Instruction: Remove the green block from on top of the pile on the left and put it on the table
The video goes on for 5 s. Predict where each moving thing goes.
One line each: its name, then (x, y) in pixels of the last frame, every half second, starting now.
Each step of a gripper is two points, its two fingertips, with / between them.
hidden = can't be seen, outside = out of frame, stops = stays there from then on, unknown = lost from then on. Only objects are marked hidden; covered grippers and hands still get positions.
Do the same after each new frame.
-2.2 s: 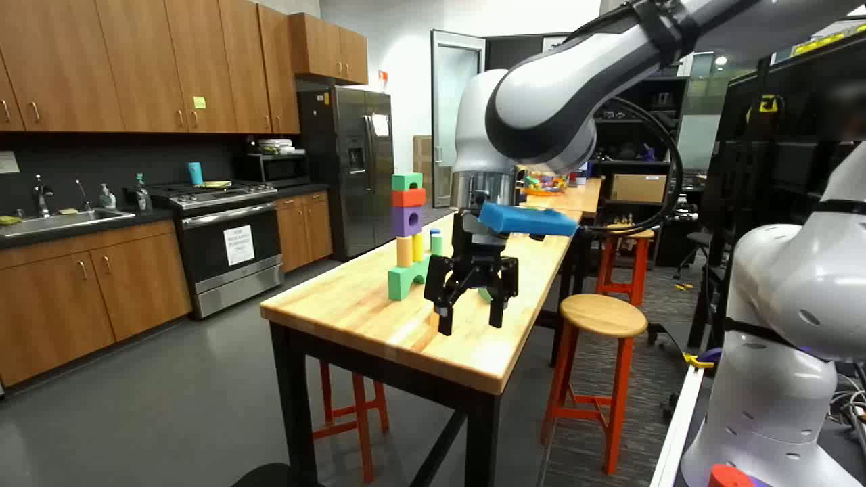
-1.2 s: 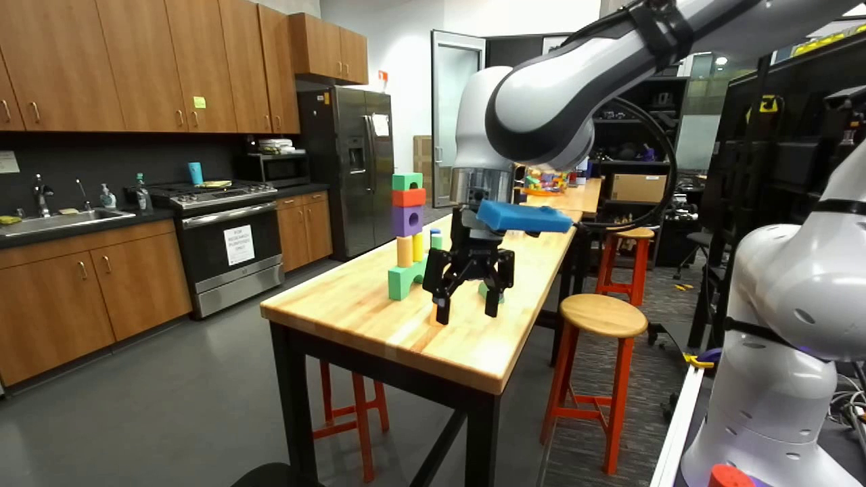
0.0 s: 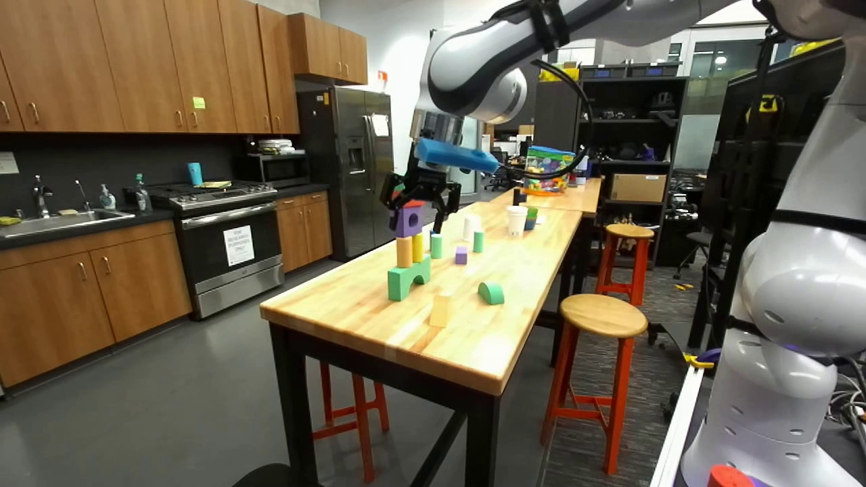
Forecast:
gripper: (434, 234)/(393, 232) (431, 234)/(391, 232) (423, 214)/(385, 210) (413, 179)/(374, 169) (414, 165)/(376, 155) (417, 168)/(380, 160) (425, 174)/(390, 167) (422, 176)/(387, 169) (423, 183)/(390, 177) (417, 183)/(387, 175) (407, 186)/(393, 182)

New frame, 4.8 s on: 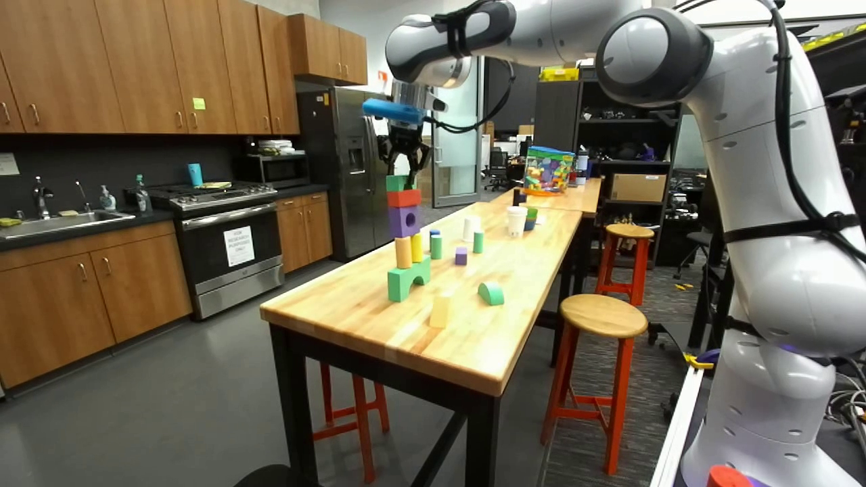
small green arch block: (402, 183) (402, 181) (401, 174) (398, 145) (440, 155) (470, 178) (472, 222) (477, 253) (482, 257) (479, 263) (470, 266)
gripper: (411, 185)/(391, 179) (408, 186)/(394, 182) (407, 179)/(394, 175) (405, 152)/(390, 147) (441, 145)/(427, 140) (484, 190)/(470, 187) (483, 247)/(468, 245) (481, 257)/(465, 255) (490, 261)/(476, 258) (483, 268)/(470, 263) (471, 270)/(458, 264)

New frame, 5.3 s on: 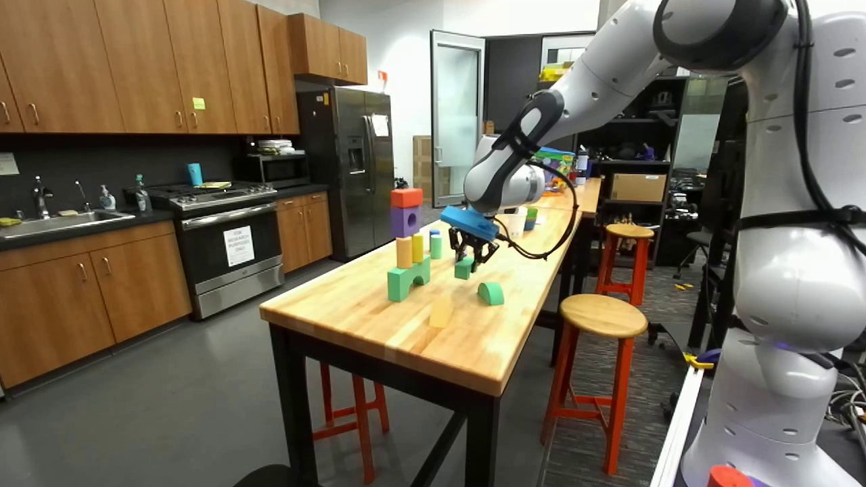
gripper: (472, 272)/(459, 267) (471, 274)/(451, 266) (471, 274)/(450, 265) (471, 274)/(450, 265) (474, 269)/(444, 260) (468, 254)/(437, 252) (478, 239)/(451, 241) (480, 238)/(453, 241) (479, 232)/(453, 236) (506, 215)/(489, 221) (546, 220)/(536, 227)

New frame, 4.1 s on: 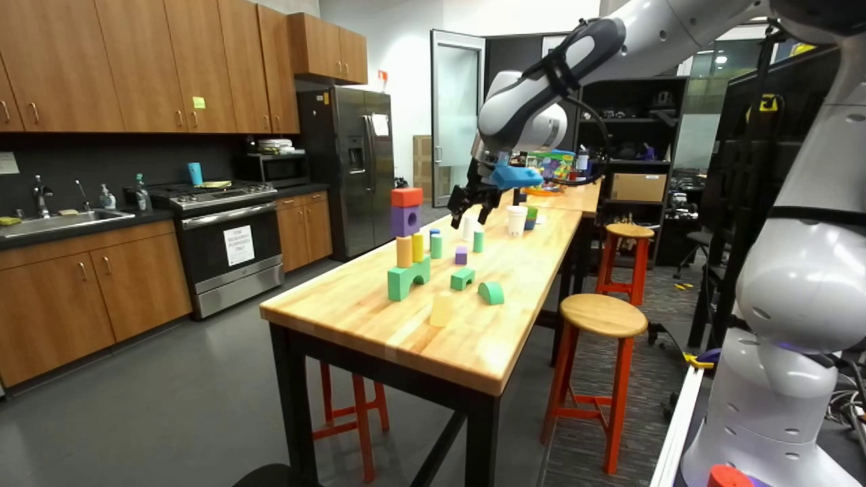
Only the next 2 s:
gripper: (479, 226)/(454, 230) (522, 214)/(509, 221) (547, 221)/(537, 229) (544, 222)/(534, 230) (526, 230)/(514, 238)

